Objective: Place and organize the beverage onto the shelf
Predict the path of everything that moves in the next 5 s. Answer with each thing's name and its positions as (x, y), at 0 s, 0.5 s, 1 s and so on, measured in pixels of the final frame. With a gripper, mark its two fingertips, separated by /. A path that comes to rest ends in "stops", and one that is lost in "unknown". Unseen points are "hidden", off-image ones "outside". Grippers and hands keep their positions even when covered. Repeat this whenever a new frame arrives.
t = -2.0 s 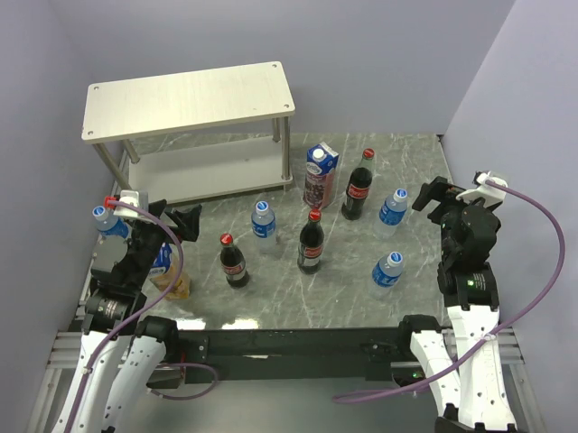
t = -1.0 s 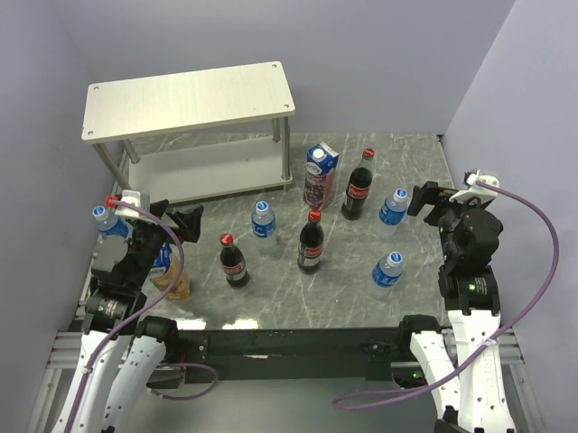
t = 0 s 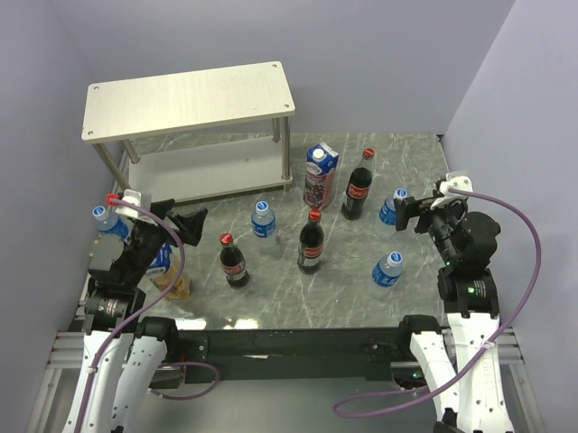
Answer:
robot's left gripper: (174, 200)/(205, 208) (183, 198)/(212, 205) (200, 180)/(223, 192) (204, 187)/(226, 200) (198, 194)/(222, 207) (197, 198)/(222, 209) stops
robot's right gripper: (396, 198)/(431, 190) (389, 204)/(423, 193) (375, 211)/(404, 189) (374, 187)/(401, 168) (376, 161)/(402, 151) (364, 155)/(388, 145) (358, 154)/(381, 144) (352, 159)/(370, 151) (352, 159)/(367, 152) stops

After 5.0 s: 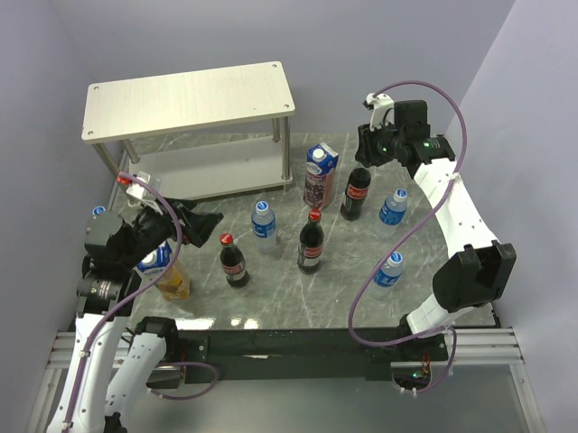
glass Coca-Cola bottle: (358, 187) (360, 187) (361, 181) (359, 169) (359, 167) (359, 165) (360, 164) (365, 165) (367, 165) (368, 167) (364, 176)
robot's left gripper: (196, 202)/(221, 213) (205, 190)/(227, 201) (240, 168)/(262, 183) (294, 155)/(315, 178) (324, 148)/(343, 173) (344, 152)/(360, 179) (355, 155)/(369, 183) (363, 165)/(376, 193) (367, 164)/(378, 185) (370, 164)/(380, 185) (364, 178)/(375, 197)
robot's right gripper: (356, 158)/(364, 154) (361, 158)/(370, 155) (361, 152)/(370, 149) (361, 126)/(372, 123) (360, 130)/(370, 127) (360, 127)/(370, 124) (362, 125)/(372, 122) (368, 123)/(379, 120) (372, 123)/(382, 121) (375, 124)/(385, 121) (376, 104)/(408, 91)

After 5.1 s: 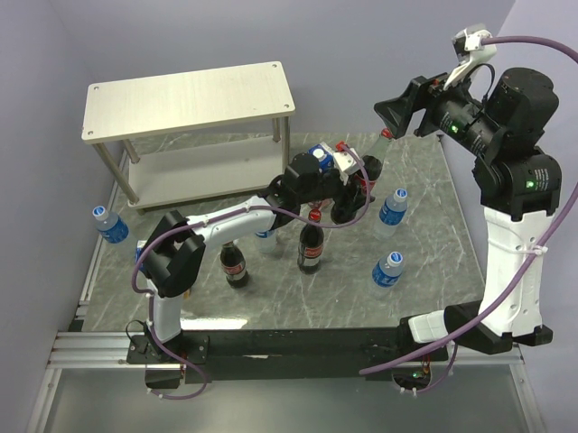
glass Coca-Cola bottle: (363, 179) (356, 162) (349, 145) (339, 125) (296, 88) (233, 58) (160, 51) (113, 52) (101, 55) (95, 57) (90, 59)
robot's left gripper: (364, 179)/(375, 198) (362, 172)/(374, 191) (355, 156)/(369, 175) (338, 124)/(355, 143) (307, 88)/(329, 106) (224, 62)/(250, 72) (138, 52)/(168, 54) (102, 63)/(132, 61) (88, 62)/(118, 60) (84, 62)/(115, 61) (77, 63)/(107, 61)
robot's right gripper: (376, 103)/(409, 91) (404, 109)/(440, 99) (408, 125)/(442, 117) (409, 149)/(438, 145) (391, 177)/(413, 171) (383, 180)/(405, 172) (382, 181)/(403, 173) (380, 184)/(401, 176) stops

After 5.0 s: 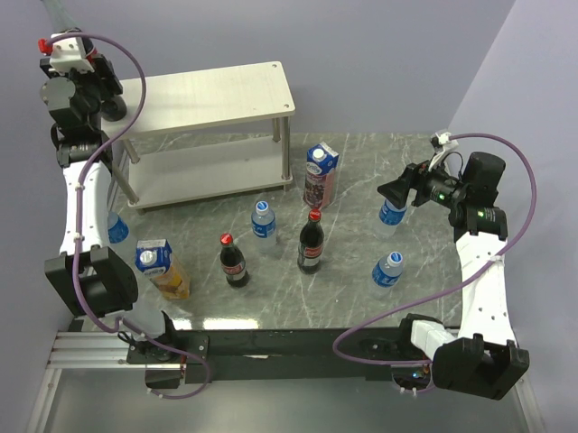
robot's left gripper: (77, 63)/(107, 61) (79, 64)/(109, 61) (84, 61)/(113, 60) (75, 53)/(113, 52) (67, 46)/(111, 45) (55, 38)/(103, 37) (56, 68)/(102, 62) (104, 125)/(142, 123) (200, 179)/(221, 193) (211, 201)/(232, 222) (211, 200)/(231, 221)
robot's right gripper: (378, 187)/(398, 178) (378, 187)/(398, 178) (378, 187)/(398, 178) (378, 187)/(398, 178) (378, 187)/(397, 179) (378, 187)/(397, 179) (379, 188)/(399, 178) (378, 193)/(399, 179) (340, 240)/(345, 207) (315, 231)/(321, 202) (302, 226)/(310, 203)

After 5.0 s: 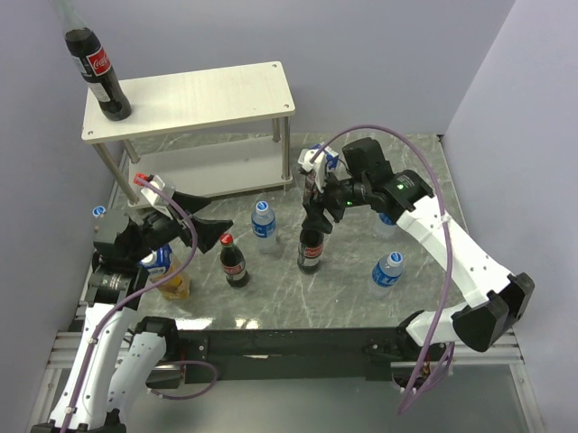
glass Coca-Cola bottle: (311, 244) (311, 244) (313, 242) (327, 228) (337, 215) (345, 205) (347, 207) (349, 205) (348, 203) (341, 224) (337, 221)
robot's left gripper: (211, 200)/(231, 221) (211, 200)/(231, 221) (213, 197)/(233, 215) (255, 181)/(272, 205) (314, 202)/(332, 233) (332, 204)/(350, 234) (337, 196)/(359, 224) (342, 196)/(362, 221) (347, 196)/(362, 215) (340, 218)/(353, 237) (338, 216)/(351, 236)
robot's right gripper: (302, 226)/(310, 203) (302, 224)/(307, 209) (303, 222)/(306, 213) (319, 205)/(325, 197) (332, 193)/(339, 185) (341, 176)/(349, 168) (342, 178)/(349, 171) (345, 176)/(353, 170) (347, 172)/(354, 165) (346, 158)/(367, 138) (389, 141)/(420, 128)

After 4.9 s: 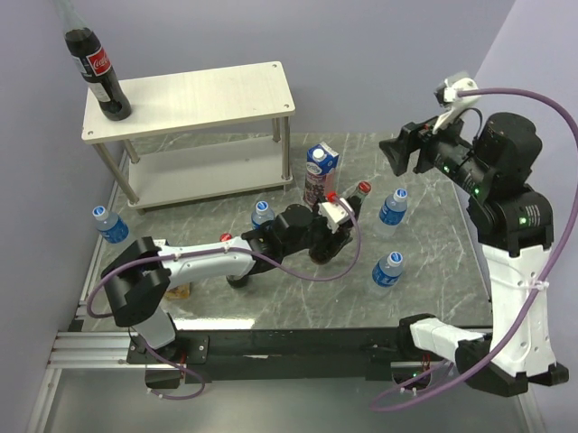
glass Coca-Cola bottle: (339, 226) (324, 194) (288, 132) (239, 89) (191, 61) (154, 57) (149, 56) (147, 53) (145, 52) (142, 52) (138, 53)
robot's left gripper: (339, 218)/(352, 237) (324, 190)/(341, 208) (286, 129)/(309, 143) (235, 81)/(264, 94) (181, 64)/(213, 70) (144, 64)/(175, 65) (136, 69)/(164, 67) (136, 63)/(164, 62) (135, 60)/(164, 61) (133, 60)/(162, 61) (126, 60)/(155, 60)
robot's right gripper: (381, 141)/(411, 126) (407, 157)/(436, 153) (385, 185)/(408, 177) (379, 189)/(400, 179) (376, 192)/(397, 181) stops

